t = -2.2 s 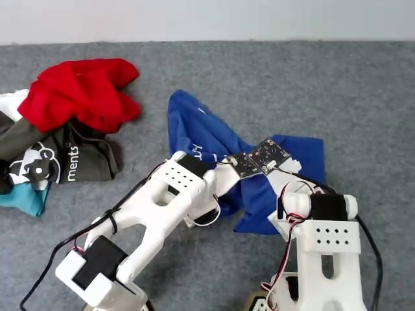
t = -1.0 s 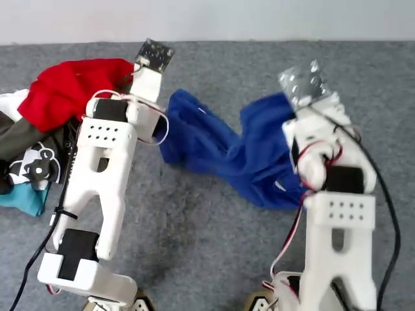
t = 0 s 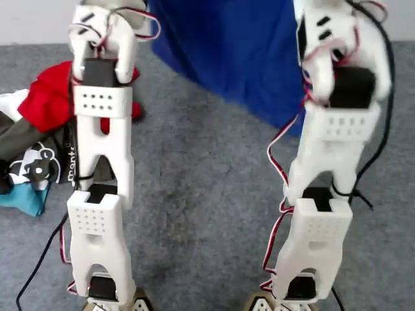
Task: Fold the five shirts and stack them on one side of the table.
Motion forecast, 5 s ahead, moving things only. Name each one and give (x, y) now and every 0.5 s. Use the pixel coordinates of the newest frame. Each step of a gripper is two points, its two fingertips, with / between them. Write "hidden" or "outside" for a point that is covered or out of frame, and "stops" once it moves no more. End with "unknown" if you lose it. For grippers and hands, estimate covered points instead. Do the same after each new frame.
blue T-shirt: (230, 49) (224, 96) (209, 119) (209, 155) (207, 169) (208, 175) (210, 180) stops
left gripper: (136, 16)/(132, 16) (133, 94)/(129, 93) (127, 144)/(123, 143) (123, 205)/(119, 203) (110, 219)/(106, 217) (106, 218)/(102, 216) (105, 212)/(101, 210) (106, 208)/(102, 206) (112, 206)/(108, 205) (113, 203)/(110, 202) (113, 202)/(110, 200)
right gripper: (303, 10)/(307, 8) (294, 55)/(298, 53) (281, 137)/(285, 135) (283, 214)/(287, 212) (295, 225)/(298, 222) (296, 224)/(304, 219) (294, 219)/(308, 212) (274, 224)/(288, 213) (227, 243)/(233, 227) (217, 267)/(220, 250) (216, 274)/(217, 259)

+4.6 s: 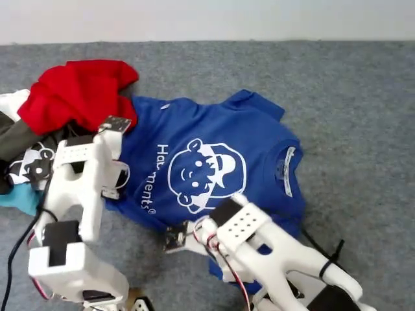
blue T-shirt: (211, 183) (211, 183) (211, 182) (211, 181) (211, 180) (210, 175) (209, 167) (211, 167) (207, 155) (214, 144) (211, 133)
left gripper: (113, 202)/(110, 201) (113, 201)/(110, 200) (113, 201)/(110, 200) (113, 201)/(110, 200) (113, 201)/(110, 200) (113, 201)/(110, 200) (113, 201)/(110, 200) (118, 221)/(114, 220) (117, 165)/(113, 163) (136, 122)/(132, 121) (139, 97)/(136, 97)
right gripper: (217, 272)/(219, 255) (215, 275)/(217, 260) (214, 275)/(215, 266) (213, 276)/(213, 272) (220, 260)/(221, 256) (239, 225)/(241, 221) (233, 196)/(236, 192) (249, 209)/(252, 205) (244, 167)/(246, 164) (245, 109)/(248, 106) (236, 92)/(239, 89)

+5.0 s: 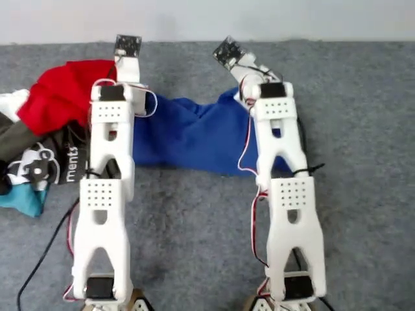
blue T-shirt: (211, 133) (211, 132) (211, 132) (211, 132) (211, 132) (209, 133) (209, 133) (215, 143) (214, 180) (213, 212) (211, 229)
left gripper: (139, 97)/(136, 97) (141, 97)/(131, 96) (135, 99)/(121, 98) (121, 104)/(104, 104) (132, 146)/(113, 145) (131, 152)/(118, 150) (128, 150)/(124, 150) (128, 157)/(124, 157) (121, 204)/(117, 203) (115, 241)/(111, 239) (110, 255)/(104, 254)
right gripper: (236, 92)/(239, 89) (247, 91)/(256, 85) (268, 102)/(281, 96) (305, 130)/(320, 130) (289, 162)/(303, 163) (267, 168)/(279, 168) (274, 169)/(278, 168) (298, 183)/(302, 183) (303, 217)/(307, 218) (305, 246)/(309, 247) (304, 260)/(309, 262)

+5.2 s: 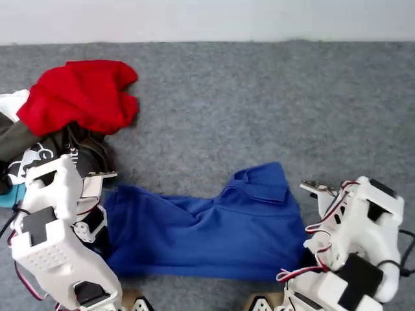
left gripper: (108, 257)/(100, 255) (106, 260)/(95, 259) (109, 202)/(96, 201) (126, 192)/(113, 191) (127, 191)/(121, 190) (121, 189)/(117, 188) (118, 189)/(114, 188) (116, 190)/(112, 189) (113, 190)/(110, 190) (114, 185)/(110, 185) (114, 181)/(104, 179)
right gripper: (305, 262)/(311, 264) (315, 260)/(327, 266) (306, 244)/(318, 247) (306, 244)/(318, 247) (304, 246)/(316, 250) (303, 246)/(315, 250) (303, 246)/(315, 250) (303, 246)/(315, 250) (303, 246)/(315, 250) (298, 231)/(311, 233) (280, 206)/(294, 202)

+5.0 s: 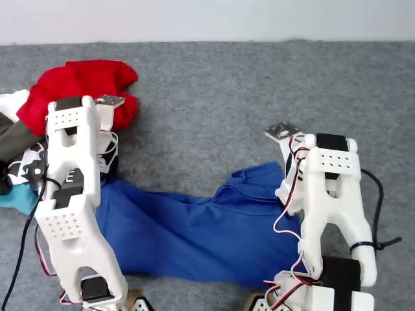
left gripper: (114, 181)/(104, 179) (117, 178)/(100, 178) (134, 234)/(121, 233) (132, 236)/(124, 236) stops
right gripper: (280, 206)/(294, 202) (276, 209)/(290, 205) (276, 201)/(284, 198) (286, 199)/(296, 195) (282, 197)/(295, 192) (270, 199)/(282, 192) (274, 196)/(279, 193) (280, 189)/(289, 184) (266, 182)/(280, 175) (248, 178)/(261, 170) (235, 176)/(247, 169)

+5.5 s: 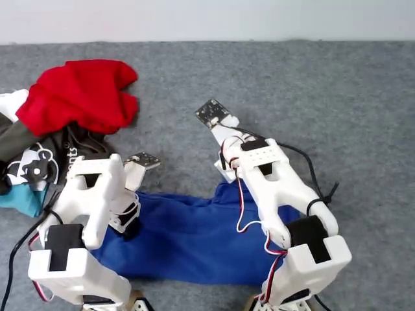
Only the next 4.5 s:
left gripper: (132, 238)/(125, 238) (132, 238)/(125, 238) (132, 238)/(125, 238) (132, 238)/(125, 238) (132, 238)/(125, 238) (132, 238)/(125, 238) (130, 230)/(124, 231) (128, 224)/(123, 225) stops
right gripper: (222, 175)/(232, 168) (233, 179)/(246, 173) (244, 194)/(253, 189) (244, 189)/(248, 186) (245, 163)/(249, 160) (259, 163)/(263, 161) (253, 161)/(258, 159) (247, 159)/(254, 156) (247, 160)/(258, 156) (253, 161)/(267, 155)

